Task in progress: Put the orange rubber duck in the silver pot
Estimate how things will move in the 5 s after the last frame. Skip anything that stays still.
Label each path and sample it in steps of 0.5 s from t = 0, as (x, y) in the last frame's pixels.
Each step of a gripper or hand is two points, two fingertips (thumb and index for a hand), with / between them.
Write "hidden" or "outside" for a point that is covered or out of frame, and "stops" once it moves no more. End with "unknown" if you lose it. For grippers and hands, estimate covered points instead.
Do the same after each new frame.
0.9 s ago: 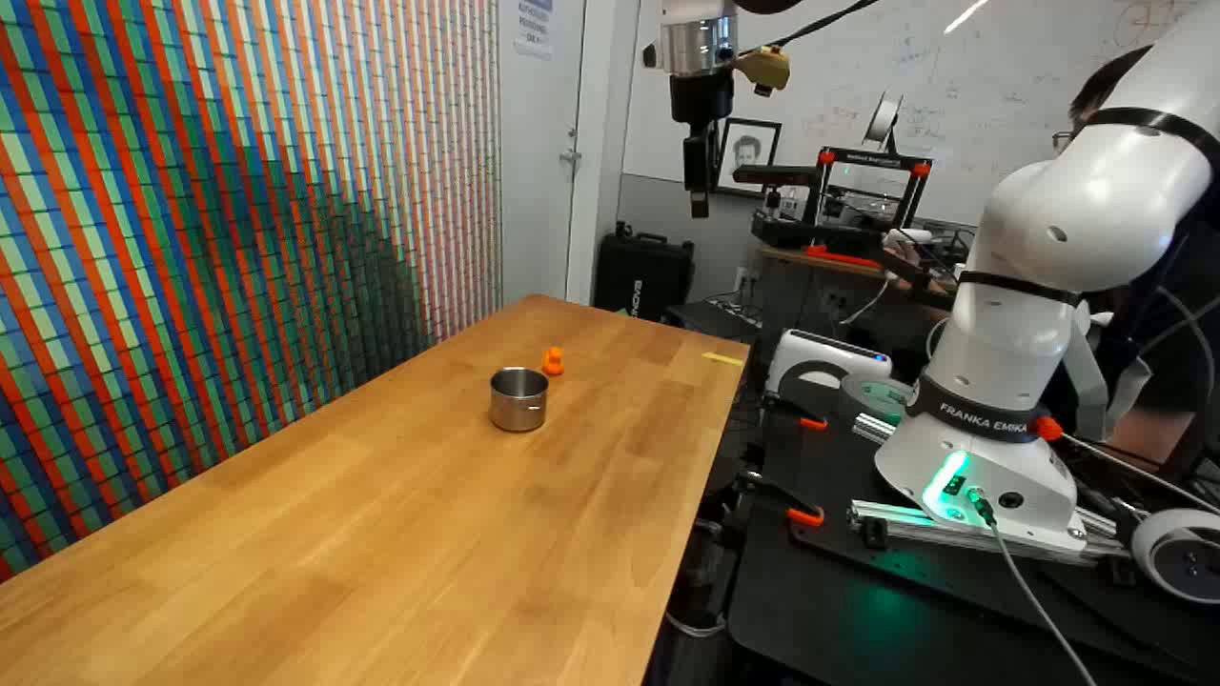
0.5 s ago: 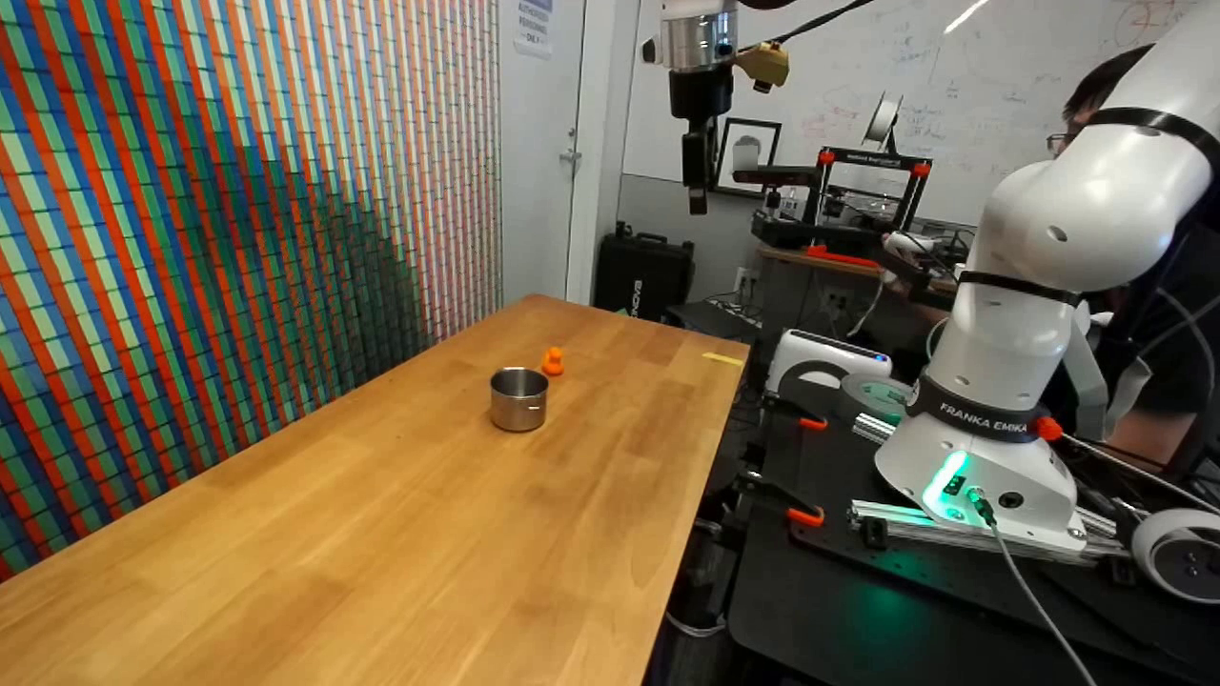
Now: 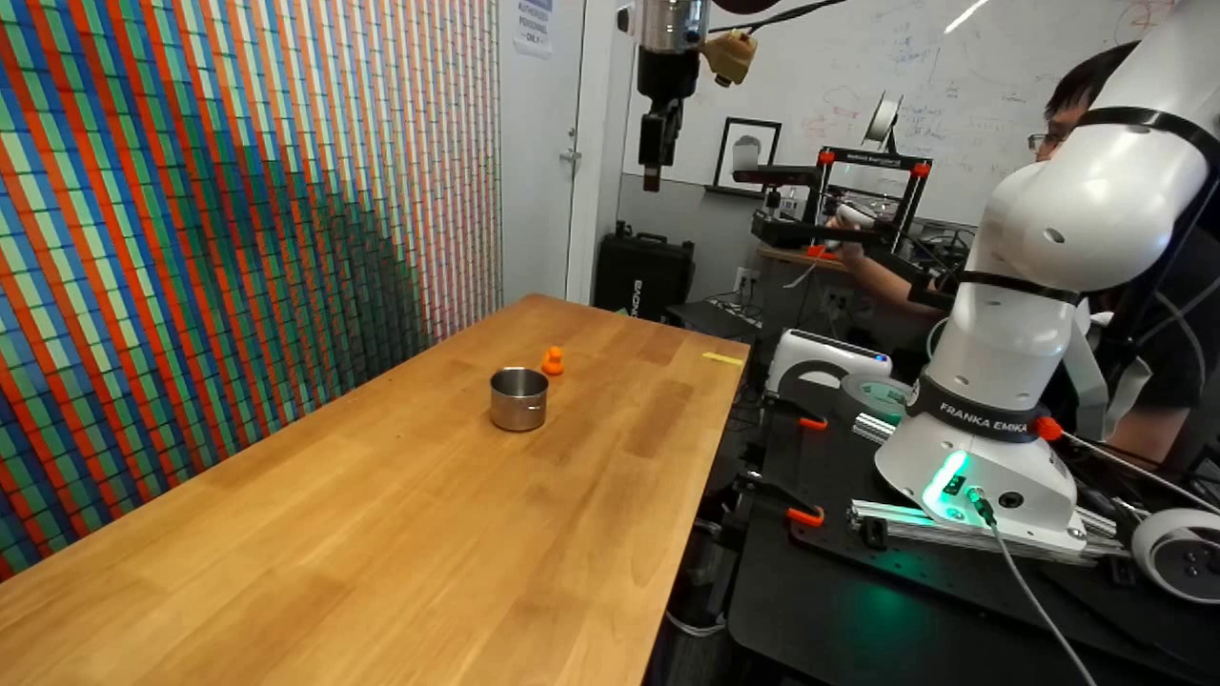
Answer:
orange rubber duck: (553, 362) (553, 362) (553, 362) (553, 362) (553, 362) (556, 362) (564, 360) (571, 358) (554, 341) (534, 323) (518, 312)
human hand: (846, 223)/(829, 231) (816, 269)/(790, 282) (771, 298)/(749, 310) (743, 295)/(720, 306) (755, 313)/(732, 324) (753, 325)/(728, 335) (755, 325)/(731, 334) (757, 324)/(734, 334) (768, 312)/(745, 322) (780, 299)/(758, 310) (789, 291)/(765, 302)
gripper: (666, 165)/(653, 190) (626, 187)/(603, 209) (628, 263)/(600, 283) (592, 317)/(563, 339) (566, 324)/(535, 344) (584, 329)/(554, 350) (585, 342)/(555, 363) (583, 354)/(562, 369) (577, 357)/(564, 366) (534, 313)/(520, 321) (524, 316)/(510, 323)

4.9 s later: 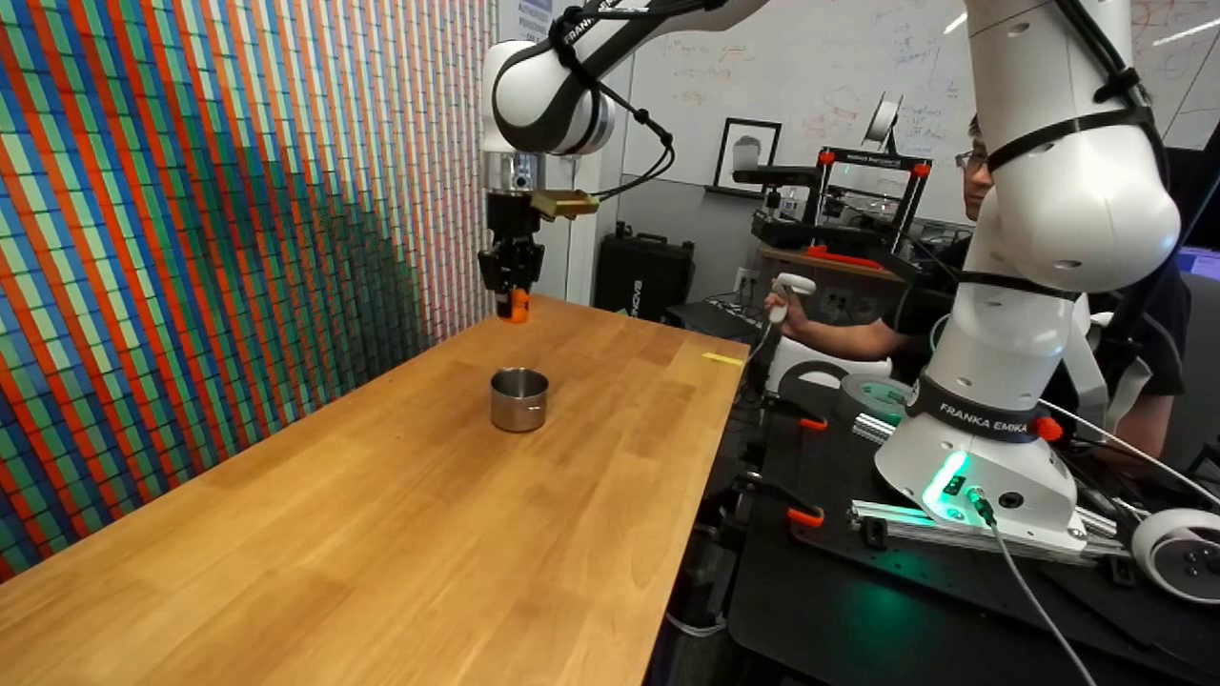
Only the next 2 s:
orange rubber duck: (517, 307) (523, 349) (519, 383) (523, 400) (524, 400)
human hand: (791, 288)/(768, 299) (777, 305)/(751, 315) (780, 291)/(755, 301) (807, 249)/(781, 254) (850, 244)/(827, 248)
gripper: (521, 311)/(507, 316) (528, 349)/(516, 358) (527, 371)/(511, 386) (525, 334)/(500, 353) (565, 245)/(541, 258)

